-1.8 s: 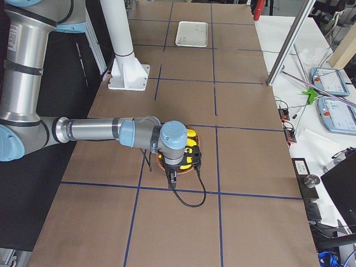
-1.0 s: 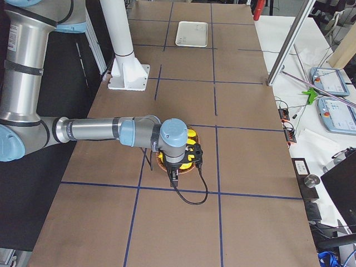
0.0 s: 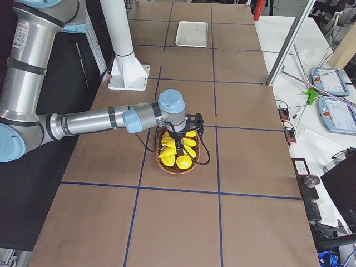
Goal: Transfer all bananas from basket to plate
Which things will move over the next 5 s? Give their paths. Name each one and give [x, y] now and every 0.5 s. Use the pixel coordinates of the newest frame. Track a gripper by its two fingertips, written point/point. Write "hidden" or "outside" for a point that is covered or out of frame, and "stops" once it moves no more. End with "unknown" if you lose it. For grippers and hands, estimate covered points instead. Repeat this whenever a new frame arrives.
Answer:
yellow banana: [182, 149] [182, 149] [182, 149] [182, 149] [182, 149] [182, 149] [182, 149] [182, 148] [183, 141] [186, 126] [190, 112]
robot's right gripper: [180, 136]/[181, 153] [177, 133]/[177, 150] [176, 136]/[175, 152] [177, 140]/[177, 155] [179, 143]/[179, 155] [179, 143]/[180, 154] [179, 144]/[179, 154] [180, 145]/[180, 151] [181, 142]/[181, 147] [184, 125]/[184, 131] [187, 108]/[188, 113]

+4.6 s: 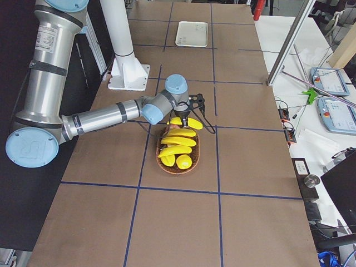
yellow banana: [186, 122] [191, 109] [196, 95] [200, 82] [199, 71] [198, 60] [196, 51] [194, 48] [193, 47] stops
robot's left gripper: outside/[188, 1] outside/[197, 0] [203, 2]/[201, 5] [203, 12]/[201, 15] [197, 26]/[197, 27] [193, 35]/[198, 35] [190, 40]/[196, 41] [189, 46]/[196, 47] [189, 48]/[196, 49] stops
robot's right gripper: [185, 120]/[186, 126] [188, 105]/[189, 111] [195, 93]/[195, 99] [197, 79]/[197, 84] [196, 64]/[196, 69] [193, 55]/[193, 60] [192, 48]/[192, 53] [190, 45]/[190, 51] [188, 44]/[188, 50] [186, 43]/[186, 49] [186, 42]/[186, 48]

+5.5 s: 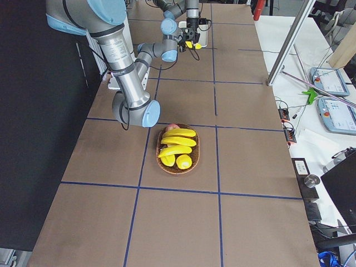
yellow banana: [191, 45] [191, 45] [192, 44] [192, 41] [191, 32] [194, 24] [196, 21] [197, 24] stops
robot's left gripper: [190, 50]/[193, 51] [191, 51]/[193, 51] [195, 50]/[197, 50] [194, 46]/[196, 47] [193, 35]/[194, 36] [196, 25]/[197, 27] [197, 24]/[198, 26] [198, 26]/[200, 29] [199, 21]/[200, 25] stops
robot's right gripper: [186, 42]/[186, 48] [186, 37]/[186, 51] [190, 44]/[189, 58] [196, 63]/[197, 77] [198, 81]/[200, 93] [193, 100]/[198, 113] [192, 105]/[198, 118] [192, 105]/[198, 118] [188, 109]/[194, 123] [178, 129]/[185, 142] [171, 147]/[178, 161]

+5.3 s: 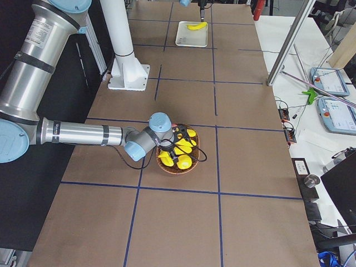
yellow banana: [175, 151] [175, 151] [175, 151] [179, 150] [185, 150] [190, 144] [197, 119] [203, 95] [203, 80] [200, 68] [197, 57]
curved yellow banana: [179, 141] [179, 141] [179, 141] [178, 144] [177, 147] stops
robot's left gripper: [200, 20]/[200, 23] [200, 20]/[200, 23] [200, 20]/[200, 23] [200, 20]/[200, 23] [200, 20]/[200, 23] [200, 20]/[200, 23] [202, 22]/[201, 24] [204, 29]/[203, 29] [200, 36]/[203, 35] [198, 43]/[204, 40] [198, 49]/[205, 47]
robot's right gripper: [168, 148]/[175, 160] [167, 146]/[173, 157] [167, 148]/[171, 157] [168, 149]/[171, 155] [172, 150]/[176, 156] [181, 146]/[184, 153] [193, 125]/[196, 132] [198, 93]/[200, 99] [195, 70]/[196, 76] [190, 57]/[191, 63] [188, 51]/[189, 56]

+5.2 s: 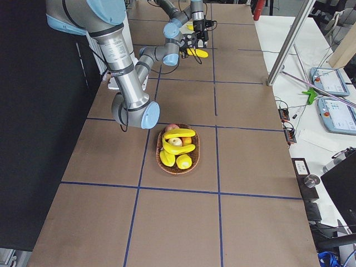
yellow banana: [196, 53] [195, 51] [194, 50] [194, 50] [194, 50] [195, 48] [196, 45] [195, 39] [193, 34] [194, 31] [196, 30]
robot's left gripper: [197, 51]/[204, 49] [193, 54]/[201, 53] [194, 55]/[201, 53] [196, 55]/[199, 55] [196, 55]/[199, 55] [196, 55]/[199, 55] [199, 49]/[201, 49] [197, 43]/[199, 43] [196, 37]/[199, 37] [197, 32]/[199, 33] [199, 28]/[202, 30]
robot's right gripper: [187, 50]/[188, 55] [186, 47]/[187, 53] [186, 47]/[186, 52] [186, 47]/[186, 52] [185, 45]/[186, 54] [183, 44]/[184, 57] [180, 54]/[180, 65] [179, 63]/[179, 74] [180, 69]/[180, 80] stops

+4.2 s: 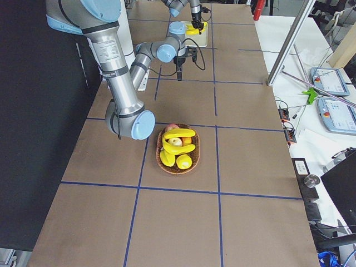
yellow banana: [180, 133] [180, 133] [180, 133] [180, 133] [180, 133] [180, 133] [180, 133] [180, 133] [179, 132] [179, 130] [180, 125]
robot's left gripper: [196, 35]/[199, 36] [198, 31]/[200, 32] [199, 25]/[203, 27] [201, 18]/[206, 19] [199, 21]/[204, 22] [198, 22]/[202, 24] stops
robot's right gripper: [180, 70]/[180, 80] [179, 70]/[180, 80] [179, 69]/[180, 80] [179, 75]/[180, 85] [176, 89]/[180, 100] [174, 98]/[178, 109] [172, 110]/[177, 122] [172, 124]/[177, 136] [173, 129]/[177, 140] [174, 132]/[176, 137] [174, 124]/[176, 129]

